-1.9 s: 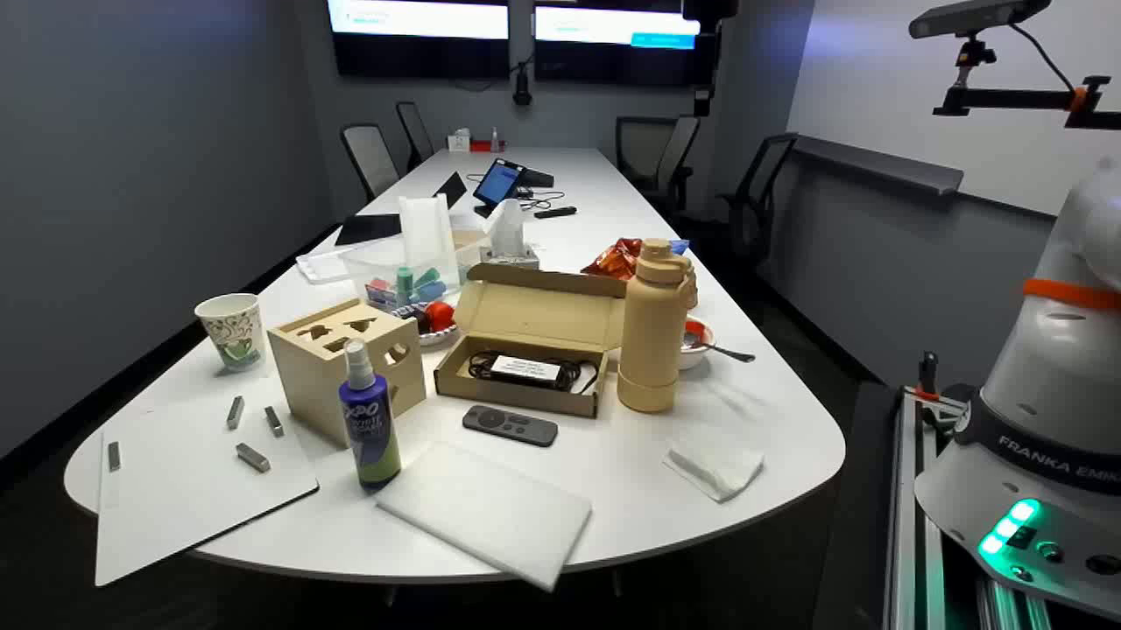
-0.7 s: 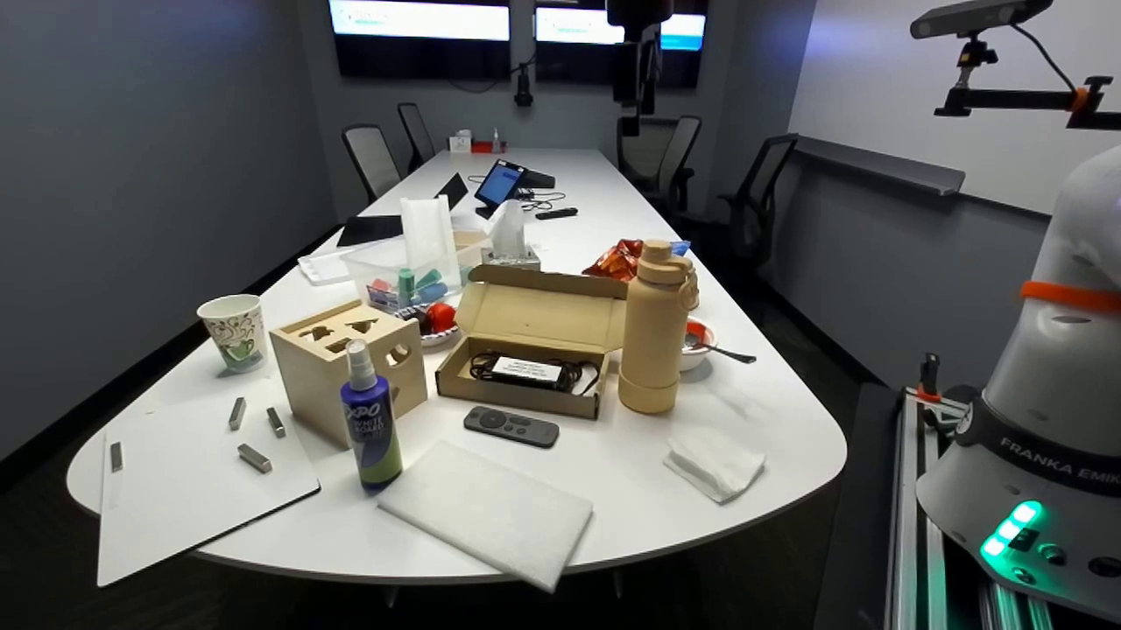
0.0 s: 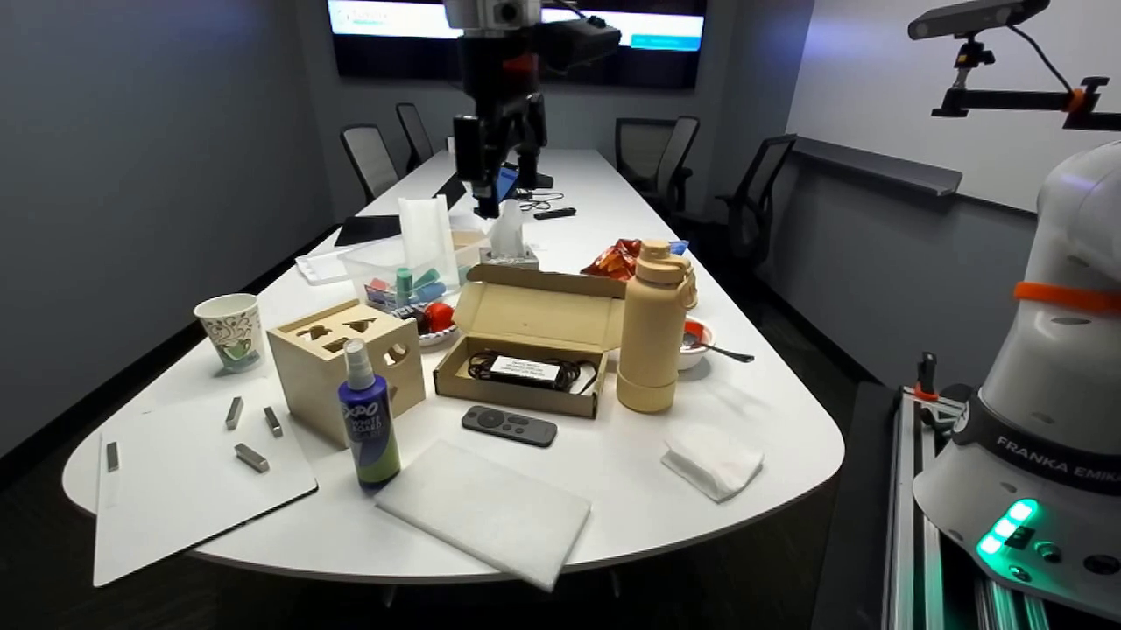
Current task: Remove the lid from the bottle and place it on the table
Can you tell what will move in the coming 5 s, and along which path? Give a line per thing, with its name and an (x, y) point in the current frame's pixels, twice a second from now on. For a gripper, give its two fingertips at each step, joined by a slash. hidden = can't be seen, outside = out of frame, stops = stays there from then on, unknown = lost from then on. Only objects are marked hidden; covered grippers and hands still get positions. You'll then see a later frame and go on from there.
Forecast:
gripper: (529, 188)/(495, 215) (487, 227)/(447, 257) (475, 259)/(428, 294) (443, 306)/(384, 345) (412, 307)/(349, 344) (391, 314)/(325, 352) (388, 323)/(323, 361) (369, 341)/(334, 361) (360, 349)/(341, 360) (369, 338)/(350, 348) (362, 315)/(343, 325)

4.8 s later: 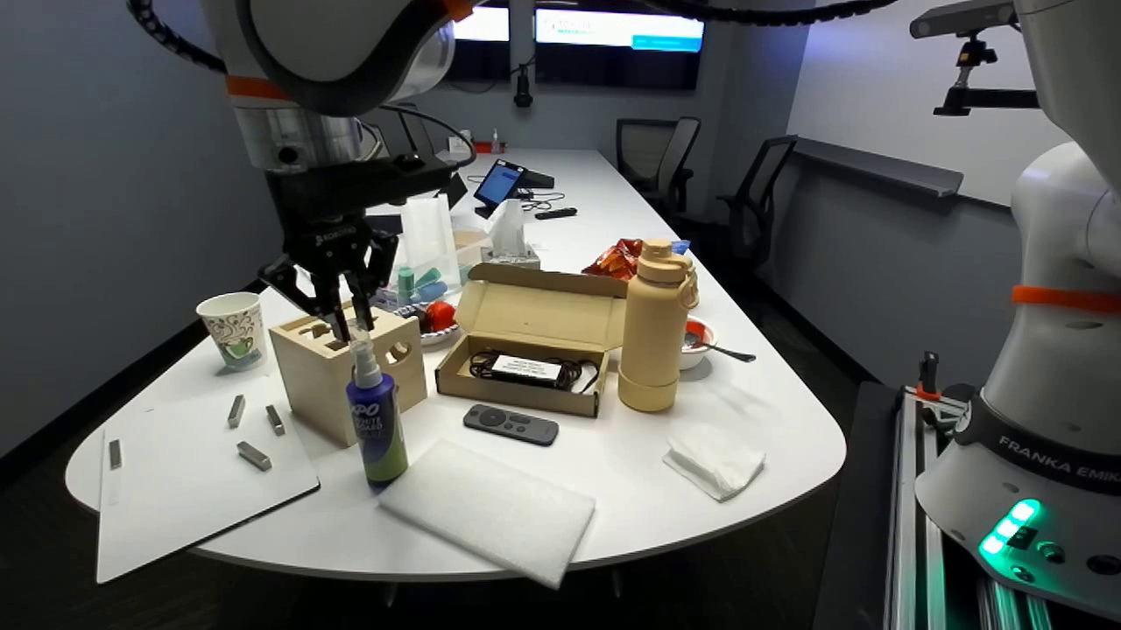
clear plastic bottle cap: (359, 336) (373, 337) (388, 337) (402, 339) (414, 350) (427, 361) (445, 360) (448, 376) (457, 394) (461, 399) (463, 401)
gripper: (365, 326)/(346, 336) (356, 293)/(336, 301) (391, 293)/(373, 300) (411, 333)/(394, 340) (421, 359)/(405, 367) (438, 364)/(412, 376) (452, 354)/(395, 377) (455, 372)/(396, 395) (465, 390)/(407, 413) stops

